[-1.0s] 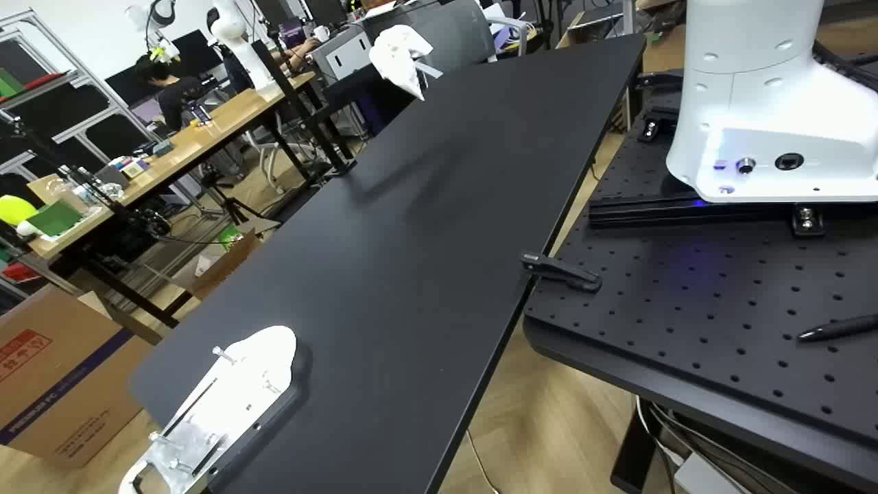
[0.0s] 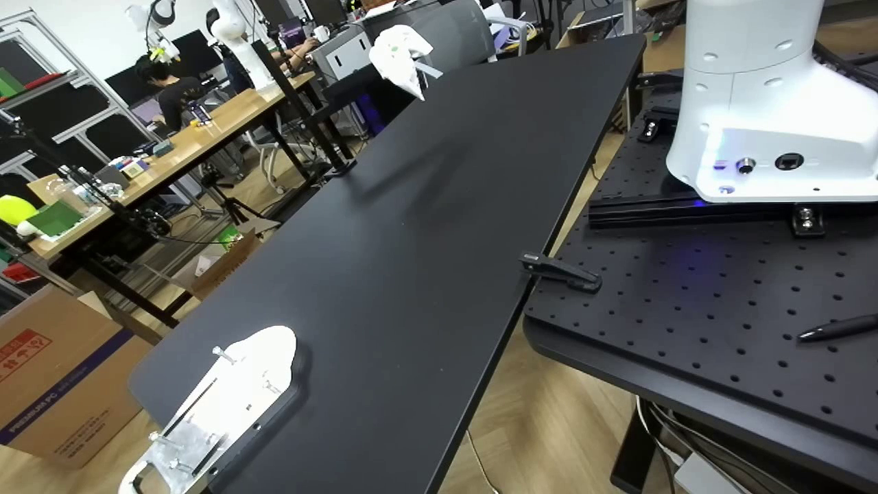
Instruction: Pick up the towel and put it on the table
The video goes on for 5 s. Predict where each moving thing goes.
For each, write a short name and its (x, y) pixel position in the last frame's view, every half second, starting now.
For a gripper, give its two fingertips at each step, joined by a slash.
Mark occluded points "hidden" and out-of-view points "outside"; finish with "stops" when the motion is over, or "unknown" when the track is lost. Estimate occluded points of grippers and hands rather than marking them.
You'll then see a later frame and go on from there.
black robot gripper: outside outside outside outside outside outside outside outside outside (392, 12)/(411, 17) (399, 33)/(413, 16)

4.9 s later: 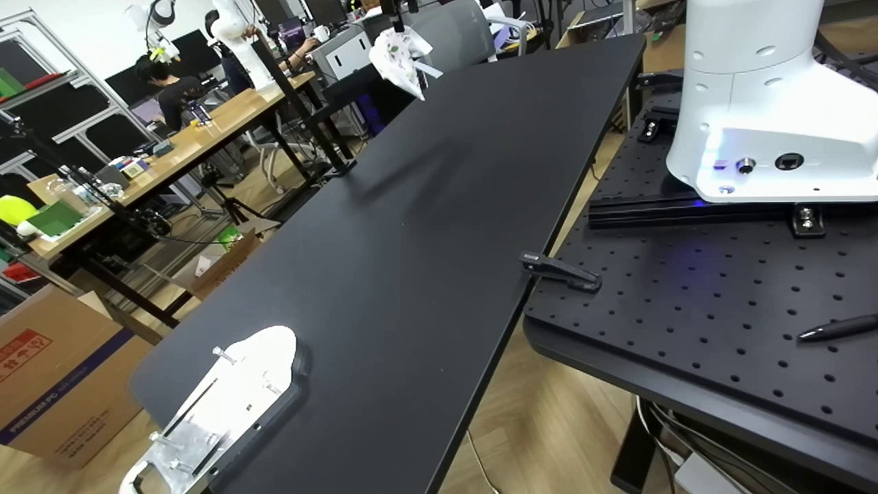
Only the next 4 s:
white towel: (399, 58) (399, 59) (402, 62) (401, 57) (401, 44) (416, 57) (418, 95) (417, 132) (432, 161)
black robot gripper: (399, 30)/(414, 12) (399, 40)/(408, 27) (398, 44)/(403, 41) (396, 39)/(401, 36) (394, 23)/(400, 21) (408, 35)/(413, 32) (412, 75)/(418, 71) (410, 113)/(417, 110) (420, 133)/(419, 118)

